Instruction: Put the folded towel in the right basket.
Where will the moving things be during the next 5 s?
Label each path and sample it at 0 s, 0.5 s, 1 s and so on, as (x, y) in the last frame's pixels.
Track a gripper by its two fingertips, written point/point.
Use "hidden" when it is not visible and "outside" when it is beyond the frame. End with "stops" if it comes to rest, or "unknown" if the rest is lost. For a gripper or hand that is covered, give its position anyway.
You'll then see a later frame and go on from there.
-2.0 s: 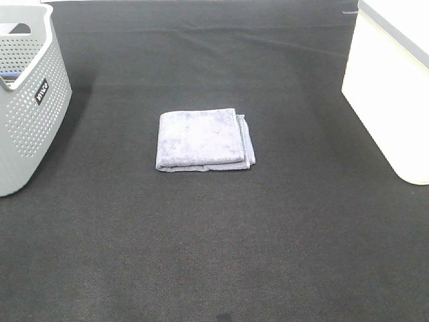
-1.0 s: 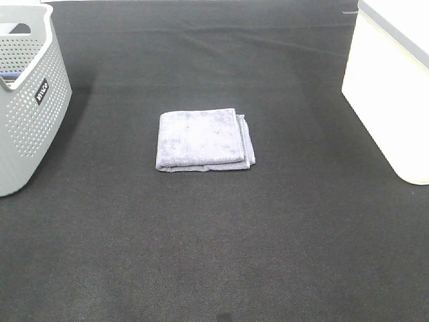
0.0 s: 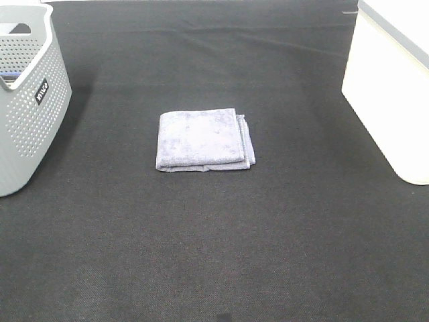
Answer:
black robot gripper: outside outside outside outside outside outside outside (264, 36)/(304, 46) (252, 74)/(287, 87) (238, 116)/(268, 130) (226, 130)/(255, 143)

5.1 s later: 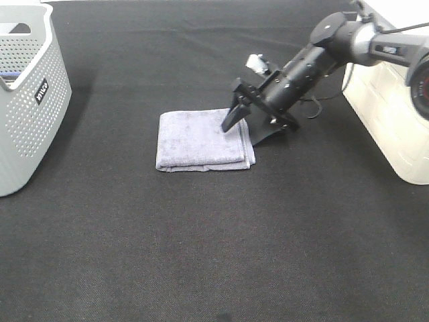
folded lavender towel: (204, 140) (204, 140) (220, 117) (261, 54) (286, 11) hidden hidden hidden hidden hidden hidden
black robot gripper: (224, 131)/(253, 144) (222, 140)/(238, 144) (233, 109)/(236, 109) (240, 66)/(243, 68) outside outside outside outside outside outside outside

